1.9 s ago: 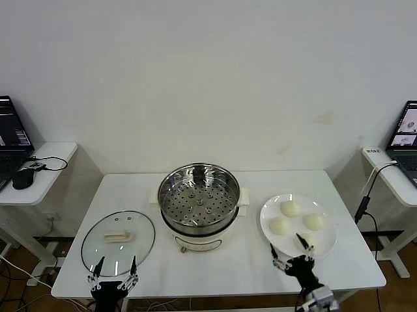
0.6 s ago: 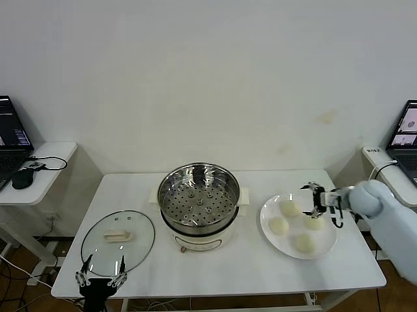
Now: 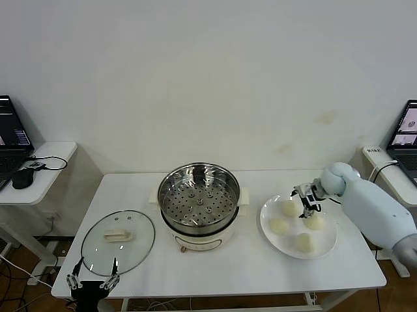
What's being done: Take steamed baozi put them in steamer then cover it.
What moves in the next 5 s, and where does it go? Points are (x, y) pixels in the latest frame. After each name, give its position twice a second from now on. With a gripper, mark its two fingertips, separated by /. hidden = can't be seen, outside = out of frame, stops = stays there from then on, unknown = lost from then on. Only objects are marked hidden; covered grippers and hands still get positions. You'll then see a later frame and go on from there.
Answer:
white baozi: (291, 208) (291, 208) (277, 190) (264, 172) (250, 154) (226, 166) (202, 178) (196, 182) stops
robot's left gripper: (82, 243)/(115, 244) (81, 240)/(114, 242) (80, 239)/(113, 240) (81, 234)/(115, 235) (78, 229)/(112, 230) (74, 228)/(108, 229) (72, 229)/(107, 230) (73, 228)/(108, 229) (75, 222)/(110, 224) (81, 220)/(115, 223) (81, 223)/(115, 225)
robot's right gripper: (292, 189)/(300, 209) (289, 193)/(296, 209) (290, 191)/(297, 205) (277, 160)/(284, 175) (226, 143)/(236, 158) (196, 161)/(210, 173) (189, 171)/(204, 179) (185, 168)/(206, 178) (213, 148)/(229, 167) (272, 172)/(282, 195) (291, 198)/(300, 221)

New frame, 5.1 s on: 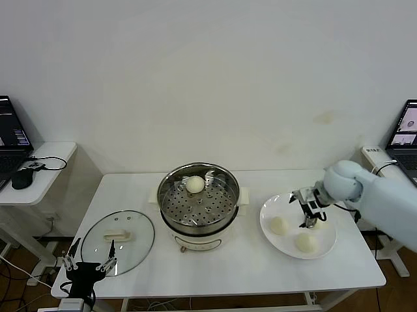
white baozi: (279, 226) (279, 226) (279, 226) (281, 216) (268, 189) (218, 172) (183, 190) (179, 198) stops
robot's left gripper: (79, 223)/(113, 226) (75, 226)/(109, 228) (75, 226)/(109, 228) (76, 224)/(111, 226) (80, 220)/(114, 222) (73, 219)/(108, 221) (71, 220)/(106, 221) (71, 218)/(106, 220) (71, 217)/(107, 219) (76, 217)/(111, 219) (82, 221)/(116, 223)
robot's right gripper: (290, 200)/(300, 223) (279, 206)/(288, 227) (276, 211)/(283, 227) (280, 204)/(285, 218) (258, 160)/(263, 175) (201, 164)/(204, 180) (181, 182)/(183, 198) (178, 185)/(180, 200) (183, 177)/(187, 200) (225, 167)/(235, 190) (286, 193)/(296, 217)

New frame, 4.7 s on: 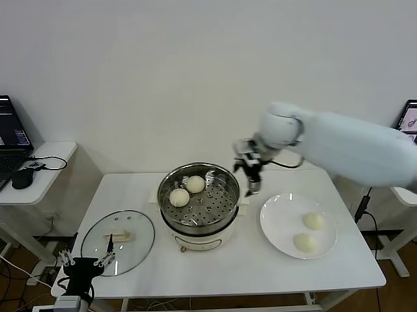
white baozi: (305, 242) (305, 242) (305, 242) (305, 242) (305, 240) (304, 228) (283, 191) (234, 174) (208, 195) (198, 208) (198, 213)
robot's left gripper: (78, 218)/(113, 220) (83, 222)/(117, 225) (81, 225)/(115, 228) (80, 226)/(114, 228) (80, 226)/(114, 228) (81, 223)/(115, 226) (78, 223)/(113, 225) (71, 224)/(106, 225) (67, 225)/(102, 225) stops
robot's right gripper: (251, 173)/(262, 197) (300, 204)/(310, 229) (312, 220)/(322, 245) (308, 224)/(316, 247) (305, 228)/(310, 245) (305, 212)/(310, 228) (273, 163)/(278, 179) (217, 165)/(225, 180) (194, 190)/(207, 202) (192, 203)/(208, 212) (192, 186)/(214, 200)

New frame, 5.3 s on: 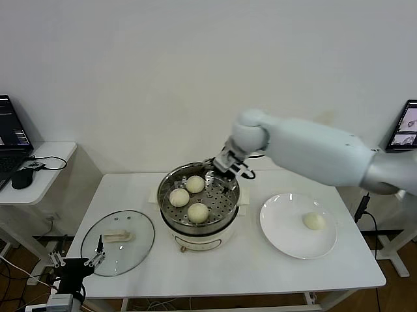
white baozi: (314, 221) (314, 221) (314, 221) (314, 221) (314, 221) (313, 219) (305, 202) (266, 170) (222, 174) (220, 181) (218, 189)
robot's left gripper: (66, 219)/(102, 220) (73, 218)/(108, 220) (76, 220)/(110, 223) (73, 223)/(108, 225) (73, 223)/(108, 225) (72, 223)/(107, 225) (73, 221)/(107, 223) (73, 220)/(107, 222) (69, 221)/(104, 222) stops
robot's right gripper: (211, 166)/(229, 185) (277, 171)/(287, 195) (315, 192)/(322, 215) (315, 199)/(321, 221) (312, 204)/(317, 223) (313, 206)/(317, 221) (303, 183)/(307, 198) (256, 154)/(259, 170) (215, 167)/(218, 183) (216, 180)/(218, 195) (216, 174)/(218, 195)

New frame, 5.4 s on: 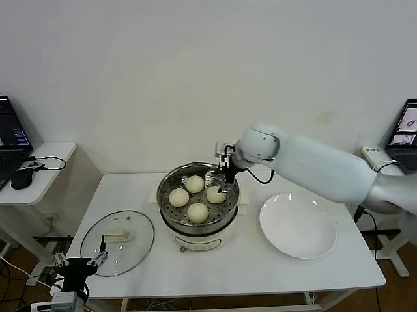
glass lid with cream handle: (118, 243) (118, 243) (118, 243) (118, 243) (118, 243) (118, 243) (117, 243) (116, 244) (110, 241) (96, 227) (112, 209)
robot's left gripper: (70, 220)/(104, 221) (74, 221)/(108, 222) (72, 219)/(106, 222) (90, 217)/(110, 231) (106, 214)/(115, 231) (110, 206)/(116, 223) (113, 201)/(118, 216) (114, 208)/(116, 214) (108, 206)/(108, 207) (84, 191)/(85, 192) (111, 168)/(112, 170)
robot's right gripper: (218, 161)/(216, 184) (226, 148)/(213, 169) (276, 155)/(253, 168) (326, 192)/(298, 196) (350, 215)/(320, 215) (358, 225)/(327, 224) (358, 228)/(327, 227) (354, 226)/(324, 225) (349, 225)/(319, 225) (340, 225)/(310, 226) (328, 229)/(299, 232)

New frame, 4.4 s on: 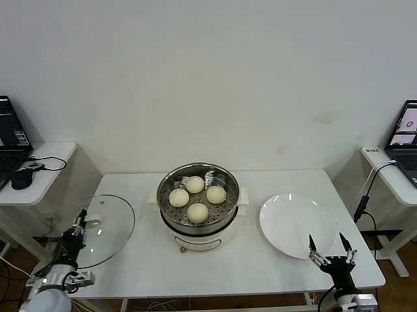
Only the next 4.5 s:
glass lid with cream handle: (93, 231) (106, 211) (139, 203) (172, 196) (194, 192) (198, 194) stops
robot's left gripper: (87, 195)/(88, 196) (102, 171)/(103, 172) (147, 161)/(148, 163) (181, 152)/(181, 153) (194, 154)/(194, 156) (198, 158)/(198, 159) (198, 159)/(199, 161) (189, 155)/(193, 169) (144, 176)/(167, 193) (106, 220)/(138, 224)
robot's right gripper: (342, 224)/(312, 225) (330, 228)/(301, 231) (318, 232)/(290, 236) (312, 233)/(284, 238) (312, 233)/(284, 239) (310, 234)/(283, 240) (308, 235)/(281, 241) (308, 236)/(280, 243) (305, 239)/(278, 246) (302, 241)/(276, 249)

